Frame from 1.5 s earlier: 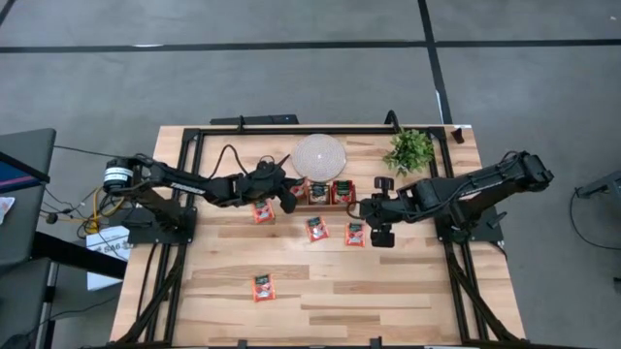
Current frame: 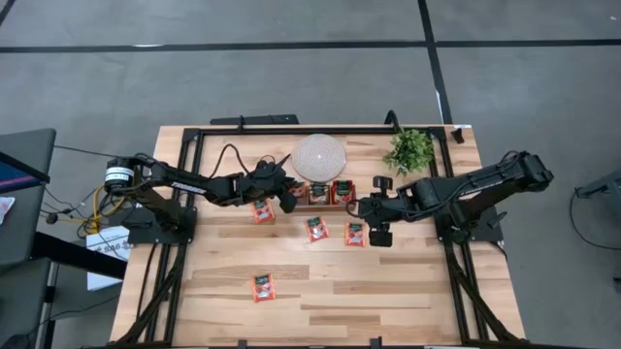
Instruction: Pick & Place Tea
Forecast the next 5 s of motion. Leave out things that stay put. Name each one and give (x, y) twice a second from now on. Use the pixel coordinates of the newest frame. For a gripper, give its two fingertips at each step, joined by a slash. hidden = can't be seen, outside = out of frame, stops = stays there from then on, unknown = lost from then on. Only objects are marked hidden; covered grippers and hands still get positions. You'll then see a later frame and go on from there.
orange tea bag: (262, 210) (263, 211) (263, 211) (264, 211) (264, 211) (264, 211) (266, 210) (267, 208) (261, 204) (277, 183) (296, 188)
robot's left gripper: (296, 180)/(297, 182) (290, 171)/(294, 176) (255, 195)/(259, 200) (260, 201)/(263, 206) (262, 202)/(265, 207) (261, 197)/(263, 203) (262, 203)/(265, 209) (262, 209)/(262, 209) (257, 201)/(257, 201) (273, 179)/(273, 179) (291, 176)/(291, 176)
robot's right gripper: (364, 217)/(365, 208) (364, 217)/(364, 208) (364, 217)/(364, 208) (361, 217)/(361, 209) (360, 209)/(361, 201) (357, 208)/(357, 200) (355, 207)/(355, 199) (358, 199)/(359, 191) (371, 182)/(373, 174) (383, 183)/(384, 176) (384, 191)/(385, 184)

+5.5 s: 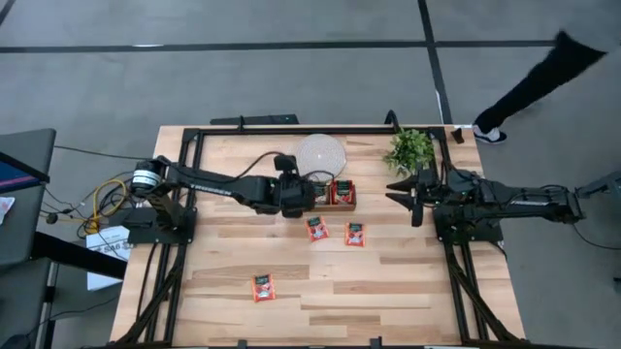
robot's left gripper: (300, 175)/(300, 175) (298, 187)/(298, 187) (296, 186)/(296, 186) (297, 188)/(297, 188) (296, 184)/(296, 188) (295, 194)/(296, 200) (274, 253)/(274, 260) (266, 268)/(267, 274) (263, 274)/(263, 281) (261, 275)/(262, 282) (260, 279)/(261, 283)

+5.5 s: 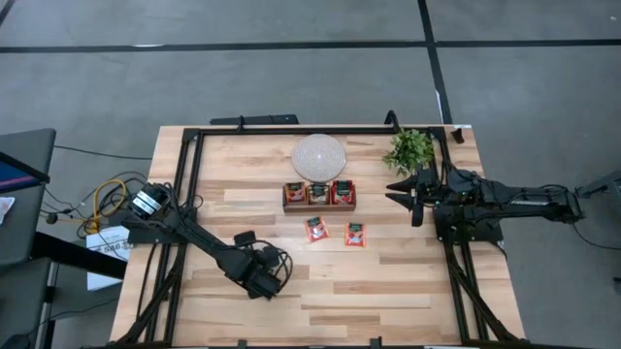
robot's left gripper: (256, 264)/(256, 264) (280, 209)/(280, 209) (295, 178)/(295, 178) (297, 183)/(297, 183) (297, 181)/(297, 181) (297, 181)/(297, 181) (296, 181)/(296, 183) (294, 178)/(294, 182) (298, 173)/(297, 177) (301, 171)/(301, 175) (323, 233)/(323, 238)

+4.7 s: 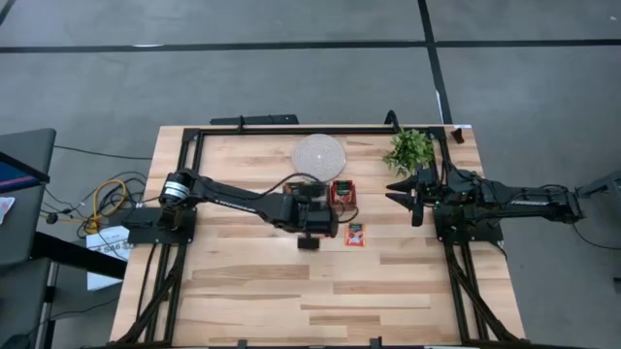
orange tea bag: (316, 229) hidden hidden hidden hidden hidden hidden (302, 246) hidden hidden hidden
robot's left gripper: (317, 202)/(317, 207) (324, 235)/(325, 240) (318, 229)/(319, 233) (304, 245)/(305, 250) (302, 242)/(304, 247) (295, 230)/(298, 237) (291, 234)/(293, 247) (292, 231)/(295, 244) (291, 238)/(293, 247) (290, 231)/(290, 231) (299, 203)/(299, 203)

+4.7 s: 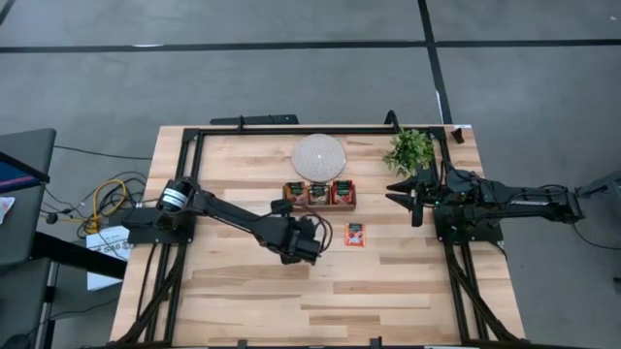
robot's left gripper: (290, 226)/(290, 226) (298, 189)/(298, 189) (292, 185)/(292, 185) (294, 187)/(294, 187) (296, 188)/(296, 188) (296, 189)/(296, 189) (296, 188)/(296, 191) (304, 181)/(304, 187) (356, 218)/(357, 225) (358, 237)/(358, 244) (350, 235)/(351, 241)

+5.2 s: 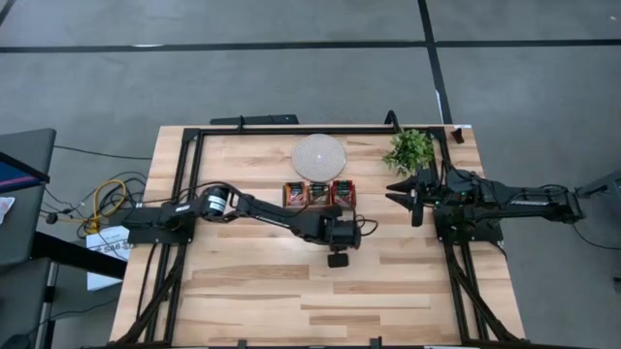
orange tea bag: hidden hidden (314, 244) (307, 245) (299, 247) (295, 247) (296, 248) (298, 249) (299, 249) hidden hidden
robot's left gripper: (340, 237)/(341, 243) (309, 238)/(310, 245) (332, 237)/(332, 243) (322, 243)/(321, 249) (309, 245)/(309, 251) (291, 248)/(293, 254) (296, 232)/(297, 239) (302, 235)/(302, 241) (305, 241)/(304, 247) (306, 237)/(306, 243) (303, 242)/(302, 247)

